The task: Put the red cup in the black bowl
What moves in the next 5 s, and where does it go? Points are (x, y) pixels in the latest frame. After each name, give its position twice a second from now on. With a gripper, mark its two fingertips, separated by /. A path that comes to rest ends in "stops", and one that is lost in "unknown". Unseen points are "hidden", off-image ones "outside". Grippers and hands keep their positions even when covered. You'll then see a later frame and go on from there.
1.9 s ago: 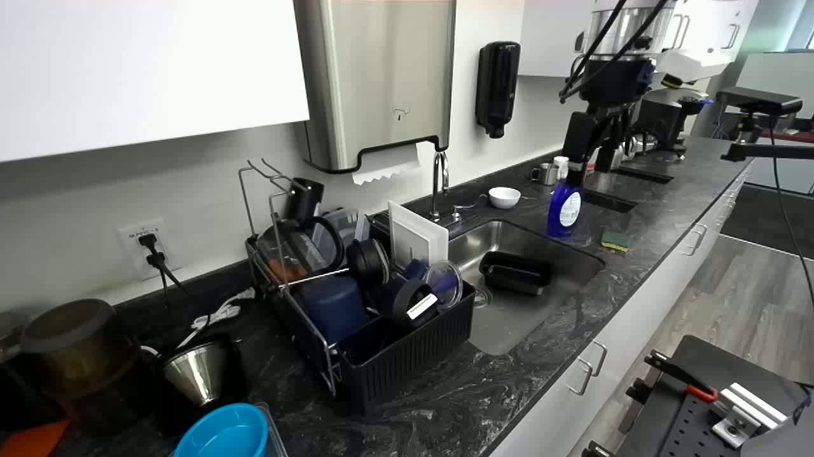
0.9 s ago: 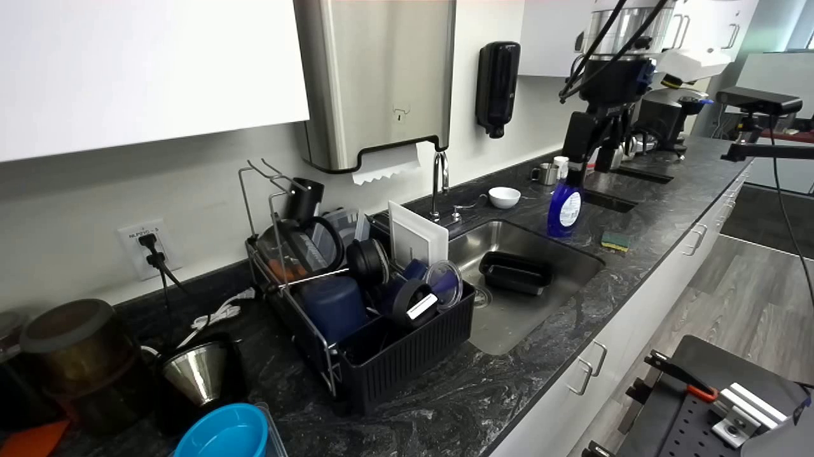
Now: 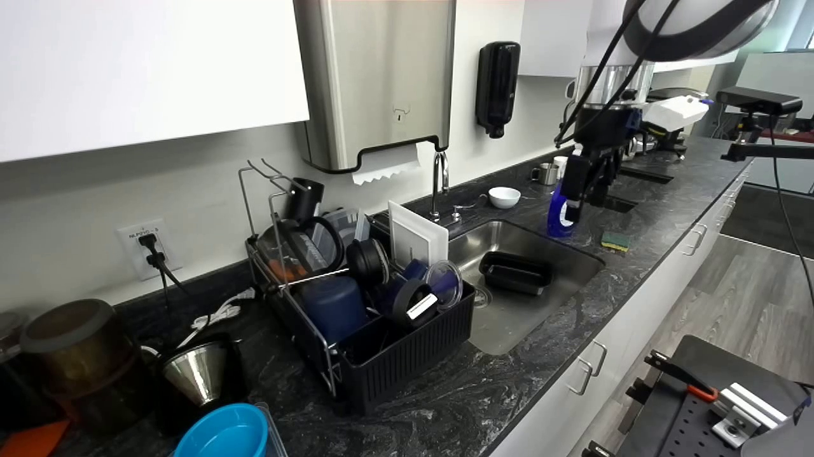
gripper: (594, 205)/(572, 219) (561, 240)/(539, 254) (535, 263)/(513, 277) (523, 264)/(500, 278) (527, 278)/(507, 293) (517, 294)/(500, 308) (497, 303)/(479, 318) (477, 297)/(457, 310) (474, 295)/(453, 308) (473, 296)/(452, 308) (475, 302)/(454, 315)

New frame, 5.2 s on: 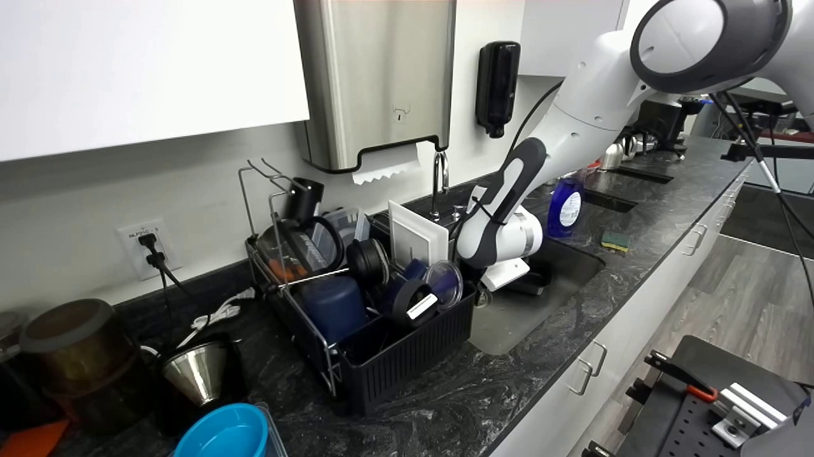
red cup: hidden hidden hidden hidden hidden hidden (464, 291) (478, 275) (483, 269) (486, 266) (484, 258)
gripper: (474, 303)/(452, 315) (469, 304)/(448, 316) (463, 312)/(450, 319) (457, 316)/(456, 317) (454, 308)/(453, 308) (461, 296)/(460, 296) (470, 285)/(469, 286) (486, 269)/(485, 270) (497, 259)/(496, 259) stops

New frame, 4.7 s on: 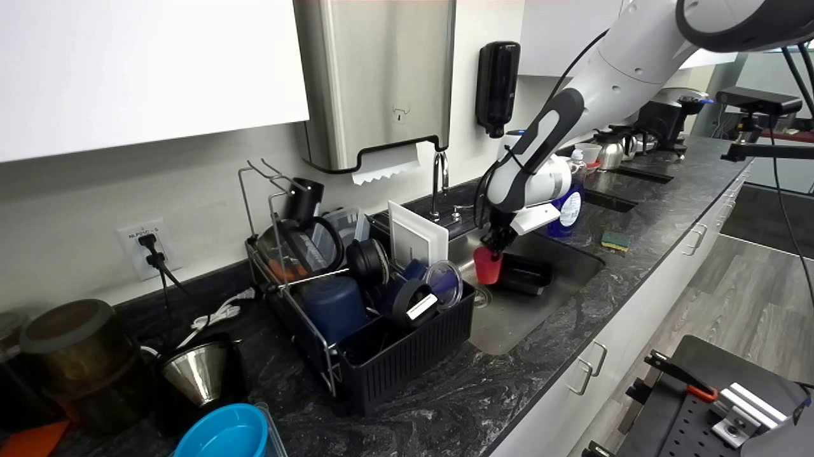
red cup: (487, 265) (483, 255) (487, 246) (500, 243) (509, 248) (510, 254) (510, 258) stops
gripper: (496, 259)/(495, 260) (490, 251)/(489, 251) (495, 242)/(494, 243) (511, 238)/(510, 238) (521, 243)/(520, 244) (523, 253)/(522, 253) (520, 257)/(519, 258) (519, 259)/(517, 259) (525, 256)/(510, 258) (525, 249)/(501, 253) (520, 238)/(496, 242)

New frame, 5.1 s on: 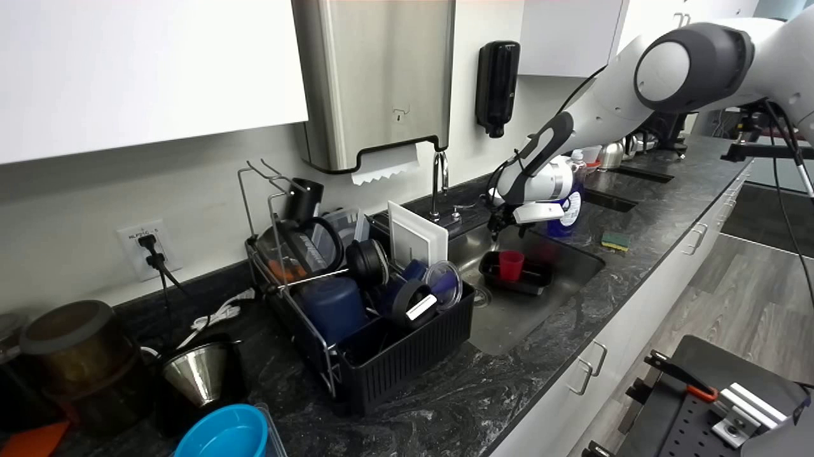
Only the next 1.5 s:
gripper: (520, 235)/(496, 239) (521, 228)/(497, 233) (523, 223)/(499, 229) (526, 219)/(502, 226)

